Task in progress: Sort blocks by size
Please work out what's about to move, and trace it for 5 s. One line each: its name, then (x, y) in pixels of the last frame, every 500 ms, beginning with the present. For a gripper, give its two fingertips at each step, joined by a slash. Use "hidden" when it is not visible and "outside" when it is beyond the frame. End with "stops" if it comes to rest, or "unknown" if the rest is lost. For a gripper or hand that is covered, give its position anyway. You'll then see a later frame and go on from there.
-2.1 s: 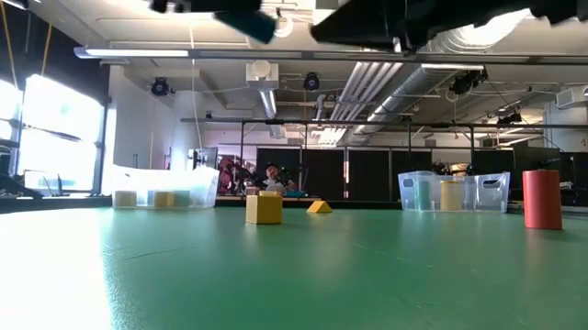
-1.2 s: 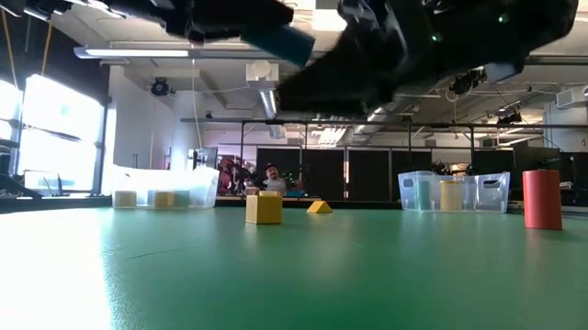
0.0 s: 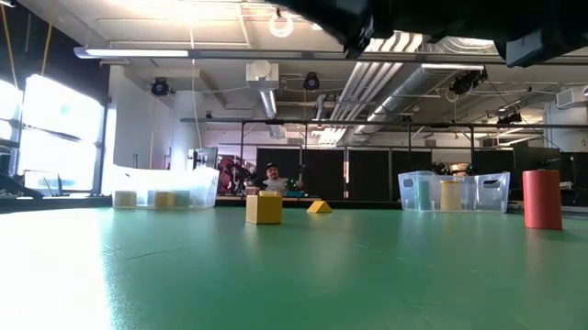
blue cylinder: hidden (386, 103) (459, 160) (468, 185) (472, 195) stops
robot's left gripper: outside outside (233, 16)/(247, 16) (235, 19)/(249, 20) (235, 19)/(249, 20) (235, 19)/(249, 20) (245, 14)/(257, 11) outside outside (271, 77)/(281, 73) (254, 153)/(266, 157)
robot's right gripper: outside (387, 96)/(391, 101) (456, 153)/(464, 152) (468, 190)/(477, 187) (467, 184)/(476, 180) (436, 150)/(445, 149) (391, 84)/(392, 95) (393, 62)/(388, 76) (360, 108)/(351, 122) (277, 124)/(281, 132) (297, 165)/(304, 163)

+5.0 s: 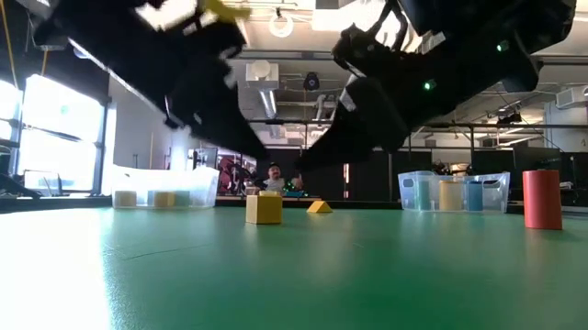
yellow cube: (264, 209) (264, 209) (257, 201) (207, 136) (177, 161) (166, 192) (164, 199) stops
robot's left gripper: (254, 153)/(266, 157) (265, 208)/(284, 218) (266, 197)/(275, 201) (212, 113)/(219, 115) (175, 163)/(182, 166) (171, 162)/(185, 166) (190, 156)/(203, 161) (215, 128)/(229, 128) (226, 151)/(238, 152) (177, 184)/(167, 184) outside
robot's right gripper: (297, 165)/(304, 163) (303, 174)/(310, 172) (303, 174)/(310, 173) (301, 172)/(309, 171) (301, 172)/(309, 172) (302, 173)/(310, 173) (302, 173)/(310, 173) (300, 171)/(309, 171) (297, 165)/(305, 167) (297, 176)/(305, 180) (288, 165)/(296, 169)

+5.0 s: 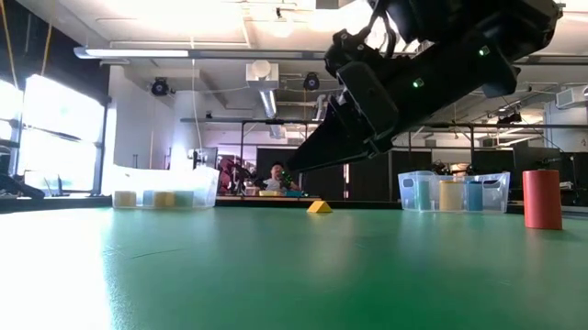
yellow wedge block: hidden hidden hidden hidden hidden (202, 68) (223, 30) (242, 7) (249, 31) (285, 68) (331, 101)
robot's left gripper: outside outside outside outside outside (153, 129)/(153, 127) (213, 21)/(212, 19) (234, 5)/(233, 3) (240, 30)/(240, 28) (243, 60)/(242, 52) (240, 74)/(239, 64)
robot's right gripper: (288, 165)/(296, 169) (285, 161)/(292, 164) (284, 162)/(291, 165) (285, 164)/(292, 167) (282, 151)/(285, 152) (259, 81)/(259, 75) (229, 38)/(232, 30) (239, 23)/outside (243, 34)/(246, 14) (248, 62)/(252, 53) (376, 99)/(371, 93)

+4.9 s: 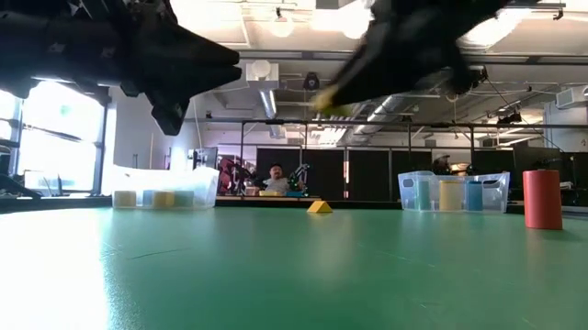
red cylinder: (542, 200) (542, 200) (542, 200) (542, 200) (542, 200) (542, 200) (542, 200) (542, 200) (544, 200) (445, 146) (351, 94)
robot's left gripper: (240, 73)/(239, 62) (240, 79)/(238, 70) (241, 81)/(240, 73) (242, 83)/(241, 75) (242, 83)/(241, 75) (241, 85)/(240, 77) (241, 85)/(240, 77) (241, 85)/(240, 77) (241, 85)/(240, 77) (242, 86)/(241, 78) (241, 90)/(241, 82)
robot's right gripper: (325, 101)/(325, 93) outside outside outside outside (540, 119)/(529, 123) (529, 175)/(535, 177) (524, 177)/(529, 179) (530, 180)/(532, 181) (477, 124)/(481, 129) (345, 66)/(342, 77)

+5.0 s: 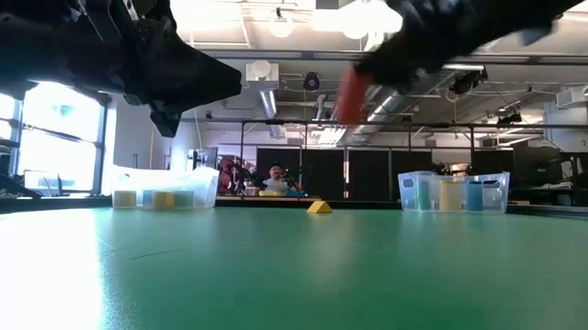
red cylinder: (353, 95) (362, 107) (408, 146) (431, 174) (428, 184) (427, 194) stops
robot's left gripper: (241, 89)/(241, 81) (239, 98)/(238, 90) (239, 99)/(238, 91) (239, 100)/(239, 93) (239, 101)/(239, 93) (239, 101)/(239, 93) (239, 101)/(239, 93) (240, 105)/(241, 98) (274, 98)/(277, 94) (296, 127)/(304, 123) (306, 173)/(324, 170)
robot's right gripper: (353, 74)/(350, 86) (371, 92)/(378, 95) (421, 144)/(429, 145) (426, 161)/(435, 162) (419, 179)/(428, 180) (418, 180)/(432, 181) (419, 148)/(432, 151) (400, 111)/(409, 119) (414, 133)/(421, 140) (402, 164)/(410, 172) (390, 173)/(400, 181)

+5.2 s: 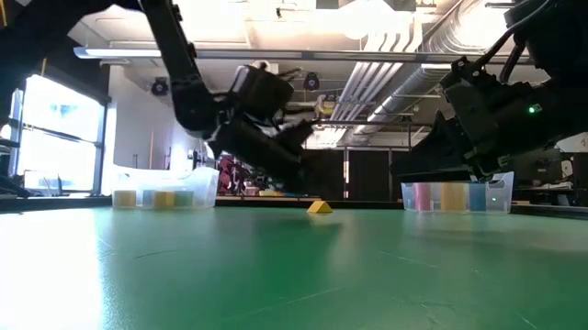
yellow triangular block: (320, 207) (320, 207) (320, 207) (328, 209) (334, 211) (339, 212) (344, 213) (351, 127) (357, 40) hidden hidden
robot's left gripper: (317, 193)/(338, 193) (313, 198)/(334, 201) (312, 201)/(330, 205) (318, 211)/(337, 215) (330, 225)/(345, 229) (344, 226)/(354, 228) (348, 218)/(353, 221) (373, 179)/(378, 177) (367, 22)/(369, 3) outside outside
robot's right gripper: (389, 171)/(399, 179) (389, 172)/(399, 180) (389, 172)/(399, 180) (389, 171)/(399, 180) (394, 169)/(402, 178) (410, 117)/(407, 131) (431, 54)/(422, 76) (446, 87)/(425, 94) (401, 9)/outside outside outside

